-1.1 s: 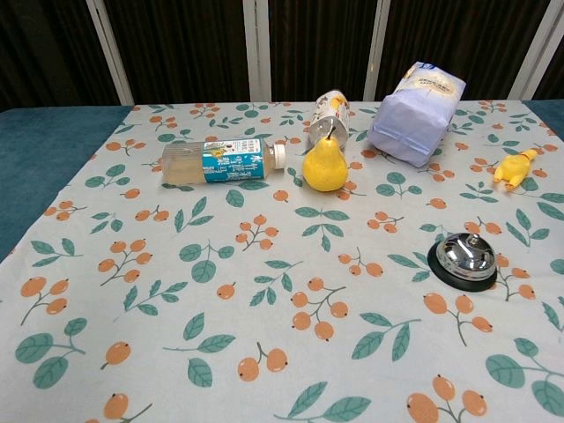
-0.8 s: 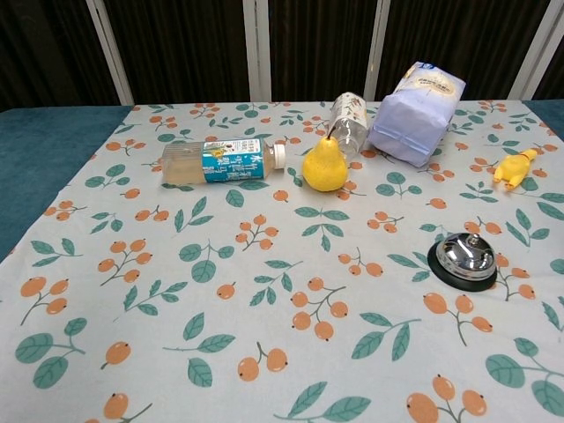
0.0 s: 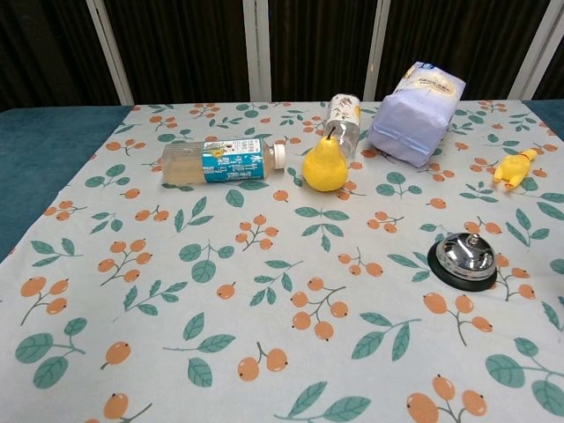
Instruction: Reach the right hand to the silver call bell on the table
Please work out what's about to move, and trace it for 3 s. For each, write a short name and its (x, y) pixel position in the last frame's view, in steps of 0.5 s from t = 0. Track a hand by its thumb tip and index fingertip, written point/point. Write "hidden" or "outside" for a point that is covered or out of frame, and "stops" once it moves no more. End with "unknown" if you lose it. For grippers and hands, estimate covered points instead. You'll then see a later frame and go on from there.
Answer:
right robot hand: outside (553, 255)/(490, 206) (532, 261)/(474, 215) (527, 274)/(468, 228) (536, 264)/(478, 211) (551, 201)/(500, 144) outside

